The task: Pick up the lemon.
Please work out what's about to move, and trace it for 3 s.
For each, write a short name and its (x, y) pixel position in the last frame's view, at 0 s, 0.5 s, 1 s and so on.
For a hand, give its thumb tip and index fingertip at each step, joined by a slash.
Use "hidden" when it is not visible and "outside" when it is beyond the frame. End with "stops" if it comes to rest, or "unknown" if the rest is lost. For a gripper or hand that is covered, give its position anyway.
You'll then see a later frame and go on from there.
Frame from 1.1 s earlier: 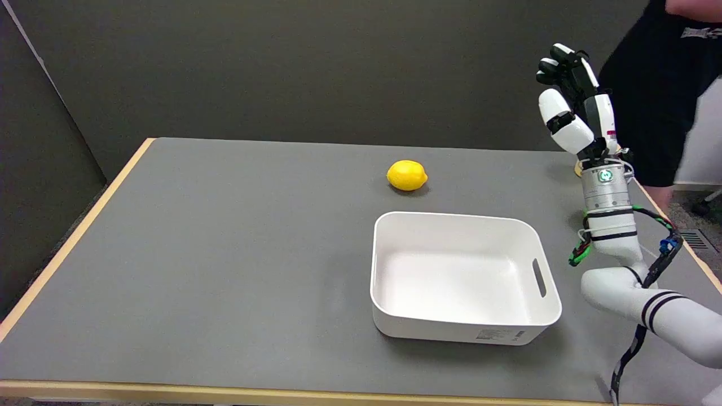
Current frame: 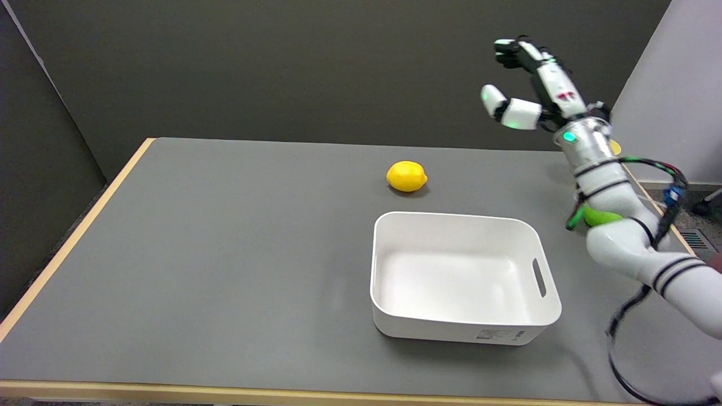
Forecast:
white and black robot hand: (486, 89)/(496, 46) (424, 112)/(433, 76) (394, 149)/(400, 120) (390, 172)/(398, 144) (388, 184)/(398, 158) (394, 192)/(397, 166) (398, 201)/(399, 169)

